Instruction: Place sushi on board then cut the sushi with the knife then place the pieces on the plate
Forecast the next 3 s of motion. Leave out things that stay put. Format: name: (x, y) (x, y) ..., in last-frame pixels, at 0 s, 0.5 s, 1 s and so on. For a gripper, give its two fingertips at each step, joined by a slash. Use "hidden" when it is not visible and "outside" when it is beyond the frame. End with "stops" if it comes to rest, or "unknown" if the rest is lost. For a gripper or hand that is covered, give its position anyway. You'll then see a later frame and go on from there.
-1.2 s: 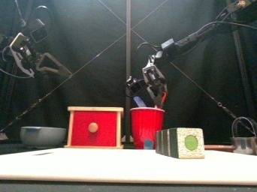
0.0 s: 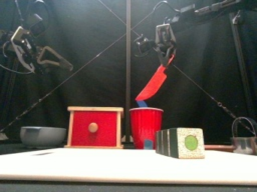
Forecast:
red plastic knife: (155, 82) (154, 68) (155, 67) (158, 77) (159, 79) (157, 85) (155, 90)
robot's left gripper: (63, 68)/(63, 67) (68, 58)/(68, 58) (70, 53)/(70, 53) (78, 42)/(75, 37) (93, 58)/(88, 46) (104, 83)/(100, 73) (112, 95)/(109, 87)
robot's right gripper: (162, 64)/(162, 66) (169, 51)/(168, 53) (180, 54)/(178, 56) (187, 67)/(186, 69) (188, 70)/(186, 72) (186, 77)/(185, 79) (183, 79)/(181, 81)

